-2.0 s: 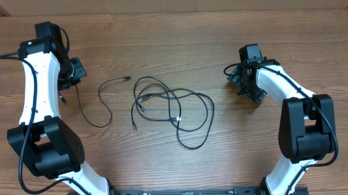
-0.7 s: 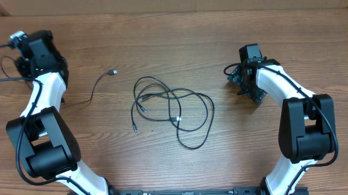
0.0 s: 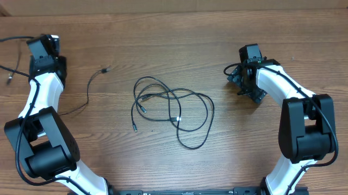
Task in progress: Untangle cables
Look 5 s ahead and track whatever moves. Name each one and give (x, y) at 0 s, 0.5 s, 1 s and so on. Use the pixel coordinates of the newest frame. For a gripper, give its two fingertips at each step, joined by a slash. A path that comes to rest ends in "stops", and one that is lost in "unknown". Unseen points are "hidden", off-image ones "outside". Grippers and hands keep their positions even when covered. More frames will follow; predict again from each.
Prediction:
robot's left gripper: (49, 63)/(49, 63) (82, 63)/(82, 63) (88, 80)/(97, 80) (64, 85)/(70, 85) (50, 81)/(53, 81) (66, 48)/(66, 48) (120, 95)/(120, 95) (147, 105)/(147, 105) (171, 109)/(171, 109) (196, 111)/(196, 111) (200, 116)/(201, 116)

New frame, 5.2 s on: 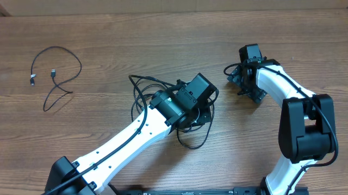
robot's left gripper: (200, 116)/(201, 116) (199, 116)/(202, 115) (194, 116)/(205, 113) (186, 123)/(210, 117) (182, 129)/(207, 124) (178, 121)/(204, 117) (182, 113)/(186, 113) (176, 112)/(186, 111) (173, 116)/(182, 115) (175, 118)/(183, 117) (179, 121)/(186, 121)

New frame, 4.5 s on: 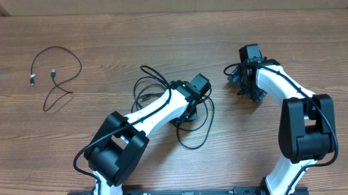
robot's left gripper: (176, 118)/(183, 117) (178, 122)/(185, 121) (184, 128)/(191, 128) (182, 127)/(191, 126) (180, 125)/(190, 125) (179, 124)/(189, 124) (177, 123)/(187, 123) (176, 122)/(187, 122) (168, 114)/(175, 113) (171, 94)/(172, 93) (171, 93)/(175, 92)

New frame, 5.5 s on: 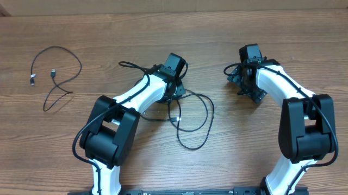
robot's left gripper: (171, 95)/(176, 93) (174, 92)/(175, 92) (175, 86)/(175, 86) (179, 88)/(179, 88) (183, 100)/(183, 100) (185, 101)/(185, 101) (183, 98)/(183, 98) (183, 97)/(183, 97) (183, 97)/(183, 97) (183, 97)/(183, 97) (185, 104)/(185, 104)
robot's right gripper: (236, 80)/(255, 95) (236, 80)/(255, 96) (236, 80)/(255, 96) (236, 80)/(255, 96) (236, 80)/(255, 96) (236, 80)/(255, 96) (226, 86)/(245, 100) (226, 113)/(230, 115) (212, 120)/(218, 124) (208, 125)/(208, 125) (192, 107)/(192, 107)

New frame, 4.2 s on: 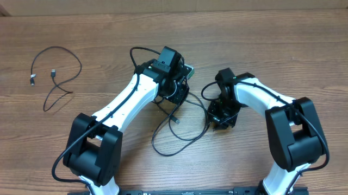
long black cable with slim plugs: (170, 114) (168, 109) (166, 104) (164, 101) (163, 98) (163, 97) (161, 95) stops
robot's left gripper: (183, 97)/(183, 97) (182, 99)/(182, 99) (189, 106)/(189, 106) (187, 105)/(189, 106) (184, 103)/(190, 108) (182, 106)/(191, 113) (179, 100)/(194, 114) (178, 95)/(193, 110) (171, 91)/(189, 106) (173, 93)/(187, 104) (171, 93)/(185, 104)
robot's right gripper: (208, 125)/(213, 128) (201, 120)/(201, 120) (188, 98)/(188, 98) (187, 96)/(187, 96) (186, 96)/(186, 96) (186, 96)/(186, 96) (186, 96)/(186, 96) (186, 96)/(186, 96) (189, 95)/(190, 95) (192, 95)/(193, 95) (189, 94)/(190, 95)

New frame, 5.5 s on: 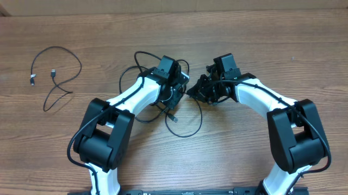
long black cable with slim plugs: (154, 92) (151, 90) (149, 90) (148, 90) (146, 89) (143, 90) (140, 91) (147, 81) (162, 54) (142, 38) (106, 54)
robot's left gripper: (170, 96)/(177, 102) (167, 95)/(173, 99) (168, 93)/(176, 97) (170, 91)/(176, 94) (171, 92)/(175, 94) (166, 89)/(168, 90) (167, 90)/(167, 90) (175, 86)/(175, 86) (180, 40)/(180, 40) (141, 19)/(141, 19) (91, 31)/(91, 31)
robot's right gripper: (189, 93)/(190, 94) (194, 98)/(198, 101) (202, 101)/(210, 106) (202, 101)/(211, 106) stops

